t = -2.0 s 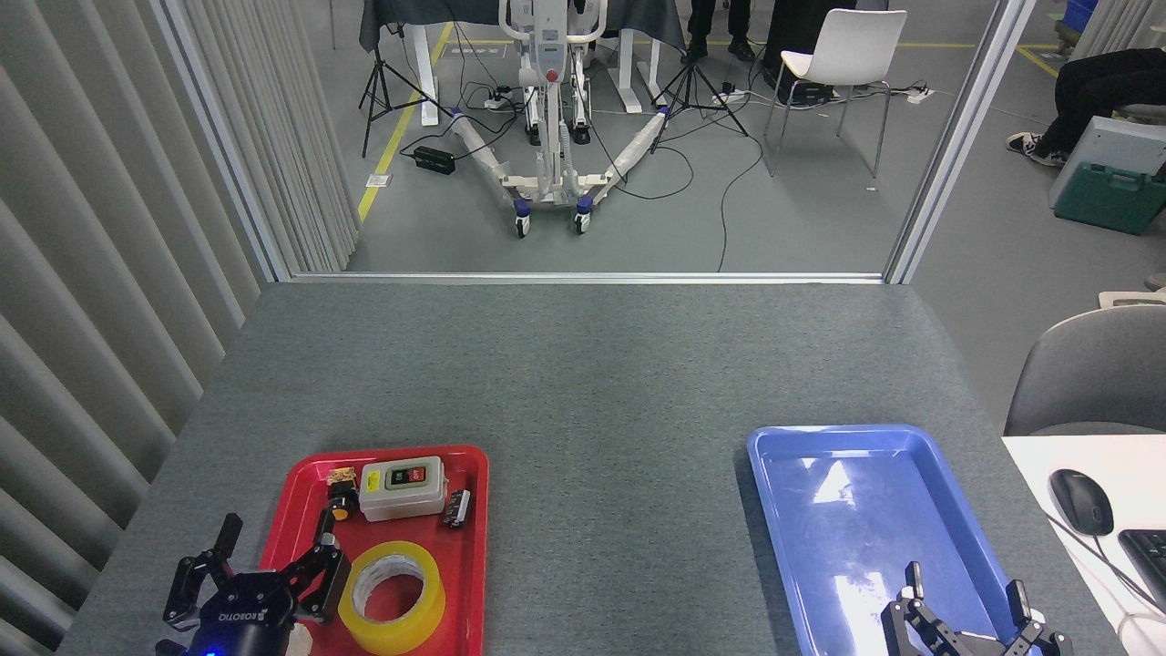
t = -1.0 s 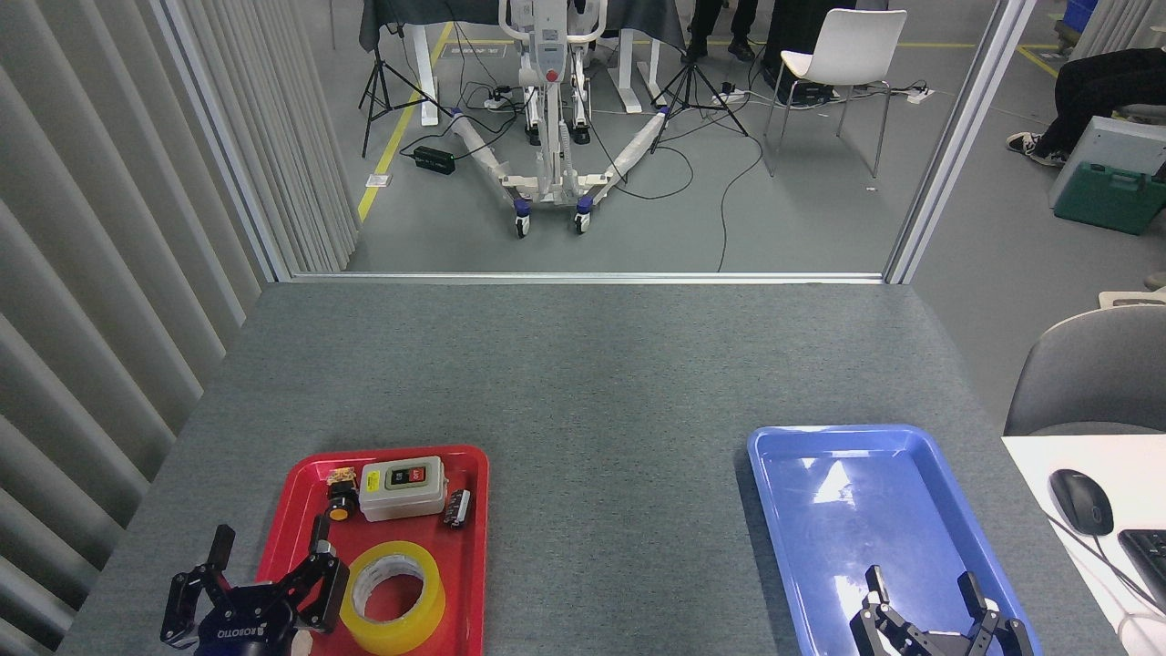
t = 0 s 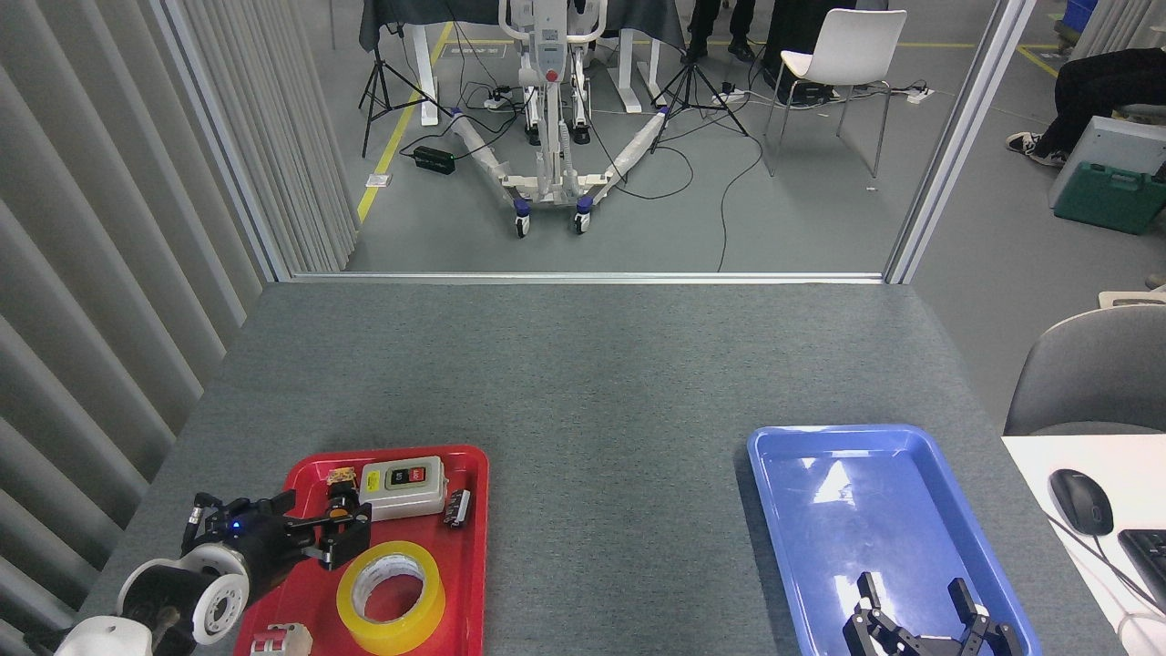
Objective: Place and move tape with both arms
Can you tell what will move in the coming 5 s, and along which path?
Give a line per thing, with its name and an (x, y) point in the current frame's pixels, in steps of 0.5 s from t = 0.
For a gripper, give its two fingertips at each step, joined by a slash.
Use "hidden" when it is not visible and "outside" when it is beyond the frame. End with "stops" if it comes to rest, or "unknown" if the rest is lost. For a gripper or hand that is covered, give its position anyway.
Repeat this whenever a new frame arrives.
yellow tape roll: (392, 598) (392, 598) (392, 598) (392, 598) (392, 598) (396, 595) (445, 566) (598, 490) (688, 574) (674, 567) (695, 588)
robot's left gripper: (300, 496)/(370, 509) (321, 500)/(380, 525) (321, 534)/(378, 559) (316, 564)/(373, 587) (337, 575)/(387, 592) (367, 590)/(378, 594) (412, 543)/(412, 543) (596, 470)/(596, 470) (689, 551)/(689, 551) (677, 549)/(677, 549) (698, 572)/(698, 572)
robot's right gripper: (949, 579)/(864, 576) (947, 574)/(863, 572) (931, 575)/(847, 577) (928, 574)/(844, 577) (928, 574)/(845, 577) (928, 573)/(844, 577) (927, 572)/(844, 576) (900, 568)/(822, 581) (882, 569)/(811, 597) (885, 585)/(826, 635) (843, 582)/(787, 643)

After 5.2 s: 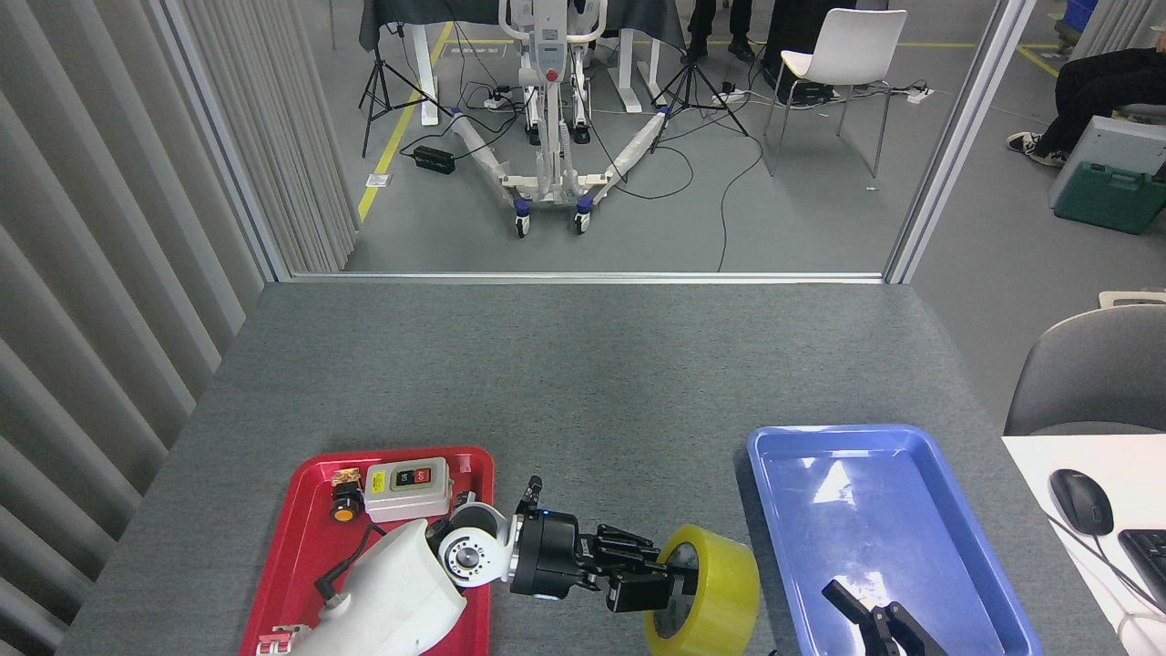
yellow tape roll: (703, 596) (709, 592) (720, 603) (728, 609) (738, 610) (764, 617) (793, 613) (854, 573) (903, 543) (947, 521) (907, 518)
robot's left gripper: (704, 577)/(704, 577) (711, 574)/(711, 574) (721, 589)/(721, 589) (733, 595)/(733, 595) (705, 568)/(723, 610) (636, 477)/(654, 505) (474, 451)/(507, 468) (333, 465)/(409, 479) (313, 495)/(393, 497) (311, 505)/(391, 508) (305, 511)/(385, 512)
robot's right gripper: (825, 586)/(771, 652) (789, 615)/outside (736, 609)/outside (682, 642)/outside (678, 650)/(678, 650) (690, 638)/(690, 638) (721, 625)/(721, 625) (779, 593)/(779, 593) (865, 529)/(865, 529) (883, 518)/(881, 518) (851, 507)/(849, 507)

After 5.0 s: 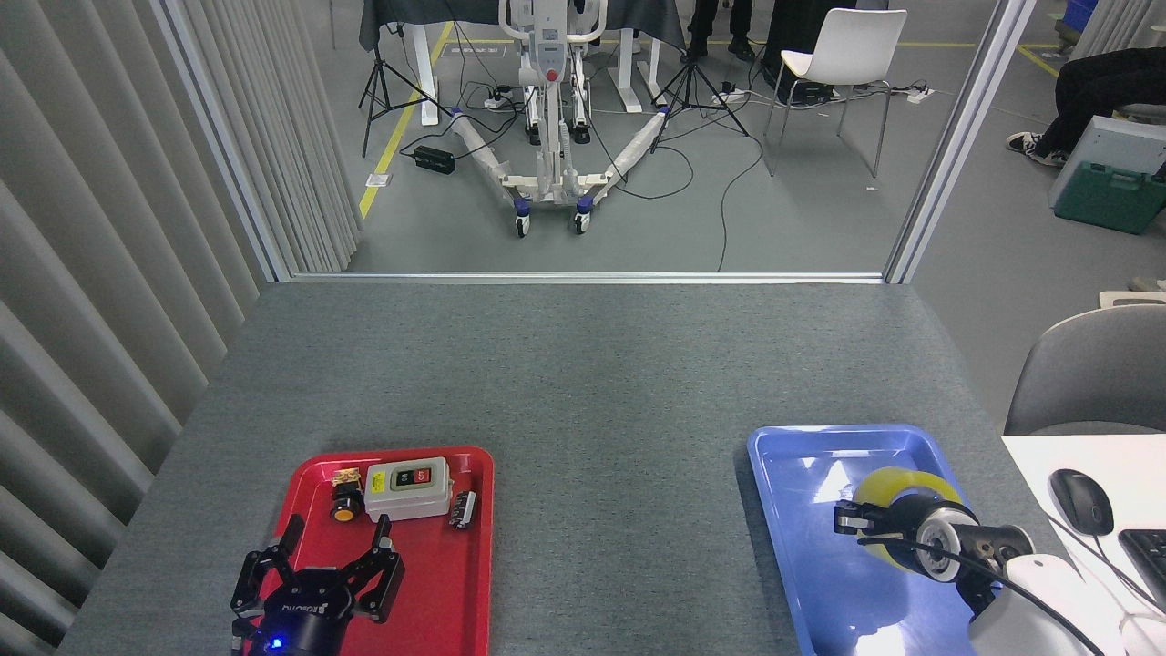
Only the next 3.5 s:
yellow tape roll: (907, 518) (902, 532) (902, 536) (881, 531) stops
robot's left gripper: (305, 511)/(385, 512) (306, 515)/(380, 514) (258, 503)/(331, 501) (307, 493)/(377, 497) (248, 462)/(325, 467) (262, 454)/(339, 465) (264, 476)/(342, 474) (266, 472)/(344, 471)
robot's right gripper: (851, 507)/(849, 507) (849, 521)/(847, 520) (867, 525)/(834, 520) (883, 537)/(828, 528) (934, 485)/(867, 475) (991, 490)/(910, 492) (981, 512)/(897, 512) (964, 526)/(882, 525)

